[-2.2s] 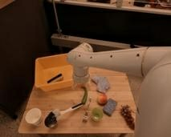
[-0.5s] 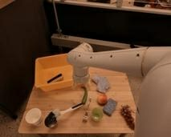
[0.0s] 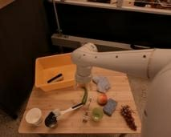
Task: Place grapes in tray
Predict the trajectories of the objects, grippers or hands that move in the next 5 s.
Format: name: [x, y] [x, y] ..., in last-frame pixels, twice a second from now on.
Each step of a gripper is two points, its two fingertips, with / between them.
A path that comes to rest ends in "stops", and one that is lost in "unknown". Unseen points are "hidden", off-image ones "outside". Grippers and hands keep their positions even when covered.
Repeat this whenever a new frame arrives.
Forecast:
robot's right gripper: [75, 87]/[92, 87] [87, 88]/[103, 86] [96, 91]/[113, 90] [113, 95]/[132, 97] [122, 97]/[141, 100] [122, 97]/[141, 100] [130, 106]/[148, 107] [134, 106]/[151, 108] [133, 105]/[149, 108] [130, 105]/[146, 108] [121, 104]/[137, 106]

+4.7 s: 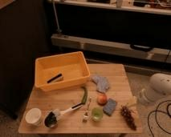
bunch of dark red grapes: [129, 117] [129, 117] [129, 117] [129, 117] [129, 117] [129, 117] [129, 117] [130, 118] [131, 119] [132, 115] [136, 106]
robot's right gripper: [126, 104]/[142, 107] [121, 105]/[136, 107] [121, 107]/[136, 109] [121, 110]/[136, 111] [119, 112]/[134, 112] [119, 113]/[134, 113] [119, 113]/[134, 113] [120, 113]/[134, 113] [125, 113]/[130, 113] [127, 112]/[128, 112] [131, 103]/[132, 103]

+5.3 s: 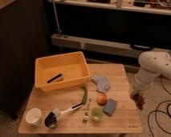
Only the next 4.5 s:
bunch of dark red grapes: [138, 100] [136, 82] [123, 74] [104, 68] [88, 64] [79, 64] [74, 64] [71, 69] [68, 75] [65, 79]
robot's right gripper: [133, 94]/[134, 95] [130, 77]/[131, 77] [114, 69]/[115, 69] [96, 64]/[97, 64] [79, 62]/[80, 61] [66, 63]/[74, 62] [62, 61]/[74, 60] stops

